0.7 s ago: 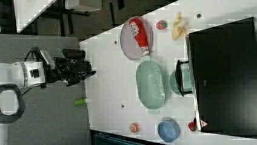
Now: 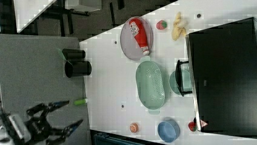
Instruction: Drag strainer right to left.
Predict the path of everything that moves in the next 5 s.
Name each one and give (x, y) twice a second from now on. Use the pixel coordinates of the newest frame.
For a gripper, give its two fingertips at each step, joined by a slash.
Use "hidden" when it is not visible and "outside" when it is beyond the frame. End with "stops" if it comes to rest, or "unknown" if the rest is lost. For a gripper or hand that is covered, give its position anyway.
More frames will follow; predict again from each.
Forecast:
green oval strainer: (150, 85) (150, 85) (150, 85) (150, 85) (148, 85) (145, 86) (138, 87) (131, 88) (127, 88) (123, 87) (118, 87)
black robot gripper: (69, 102)/(83, 120) (97, 95)/(107, 112) (125, 87)/(131, 104) (153, 80)/(156, 96) (148, 80)/(151, 95) (142, 80)/(145, 95) (137, 81)/(139, 95) (132, 81)/(134, 95) (127, 81)/(128, 95) (122, 80)/(123, 94) (118, 81)/(118, 94)

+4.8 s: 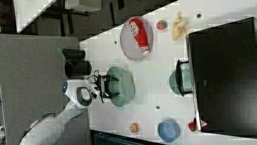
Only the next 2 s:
green oval strainer: (120, 87) (114, 88) (108, 90) (107, 91) (111, 91)
black robot gripper: (119, 80)/(120, 93) (115, 82)/(116, 95) (111, 84)/(112, 97) (105, 84)/(106, 97) (98, 81)/(99, 95)

